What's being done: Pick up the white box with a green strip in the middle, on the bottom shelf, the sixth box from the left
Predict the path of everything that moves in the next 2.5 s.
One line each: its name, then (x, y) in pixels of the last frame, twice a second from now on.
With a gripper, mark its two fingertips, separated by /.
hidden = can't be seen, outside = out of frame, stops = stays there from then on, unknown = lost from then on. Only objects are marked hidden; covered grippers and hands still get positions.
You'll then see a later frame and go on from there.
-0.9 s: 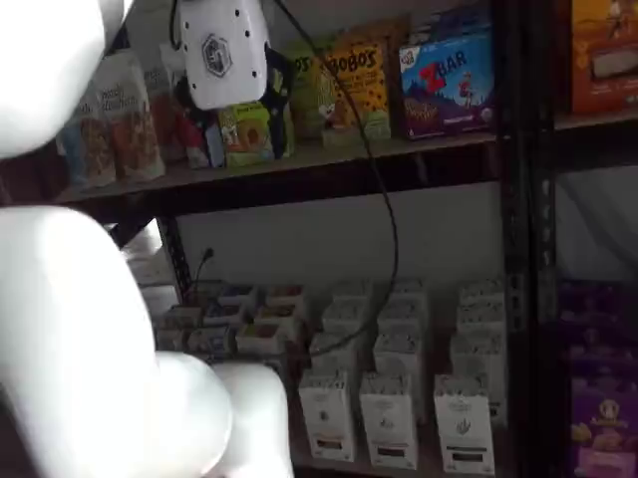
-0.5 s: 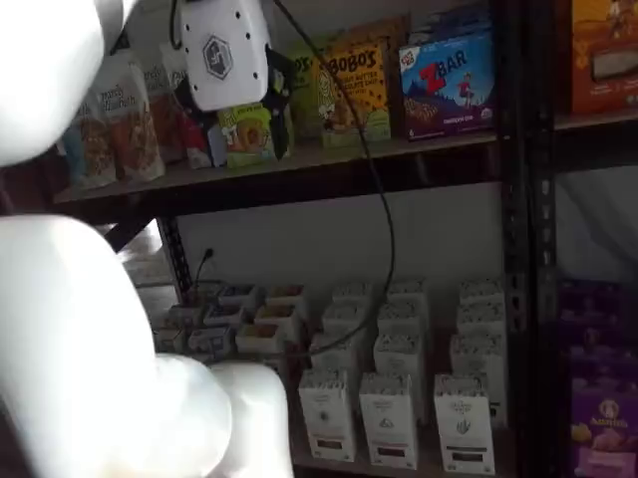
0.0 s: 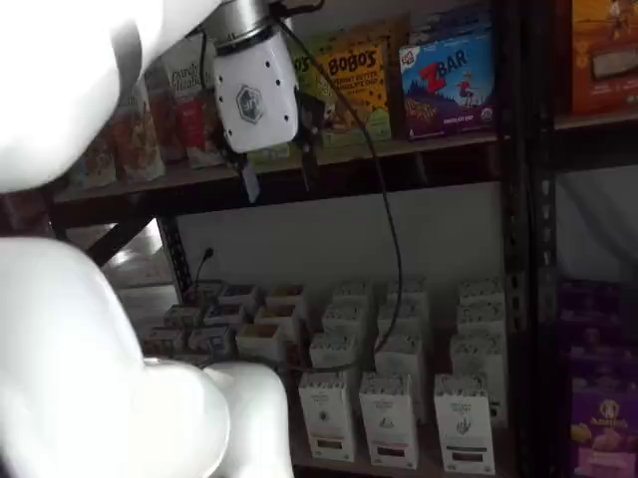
gripper: (255, 193)/(310, 182) (286, 237)/(338, 230) (308, 286)/(357, 277) (333, 342)/(380, 335) (354, 375)/(399, 372) (370, 388)/(413, 387)

